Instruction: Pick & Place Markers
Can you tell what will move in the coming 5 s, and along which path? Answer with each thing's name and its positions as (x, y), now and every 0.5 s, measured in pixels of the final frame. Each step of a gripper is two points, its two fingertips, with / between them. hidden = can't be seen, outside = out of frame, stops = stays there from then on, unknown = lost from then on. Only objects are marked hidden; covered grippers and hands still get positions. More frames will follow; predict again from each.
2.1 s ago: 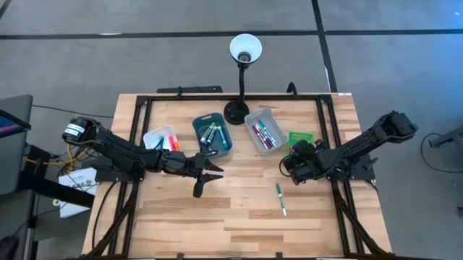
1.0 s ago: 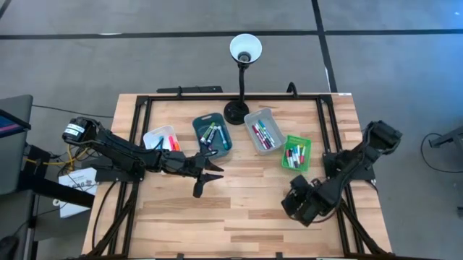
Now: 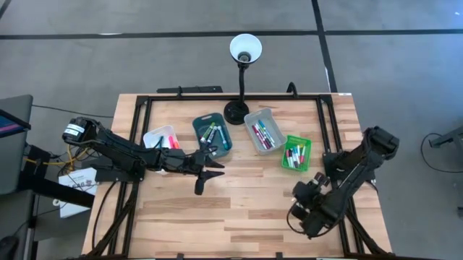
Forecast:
robot's left gripper: (225, 168)/(225, 173) (225, 168)/(225, 172) (225, 167)/(225, 172) (225, 167)/(225, 172) (225, 155)/(226, 160) (225, 155)/(226, 159) (225, 154)/(226, 159) (225, 154)/(226, 159) (224, 150)/(225, 154) (184, 132)/(186, 136) (169, 129)/(170, 133)
robot's right gripper: (300, 192)/(303, 188) (300, 198)/(303, 189) (294, 195)/(294, 187) (287, 195)/(287, 193) (254, 181)/(254, 180) (257, 123)/(257, 122) (257, 118)/(257, 118) (259, 116)/(259, 116) (274, 120)/(274, 120) (283, 133)/(283, 133) (290, 141)/(290, 141)

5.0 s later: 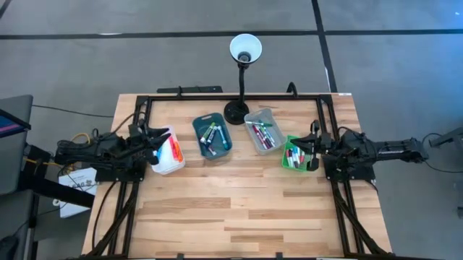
robot's left gripper: (169, 129)/(170, 133) (178, 138)/(179, 143) (181, 140)/(182, 145) stops

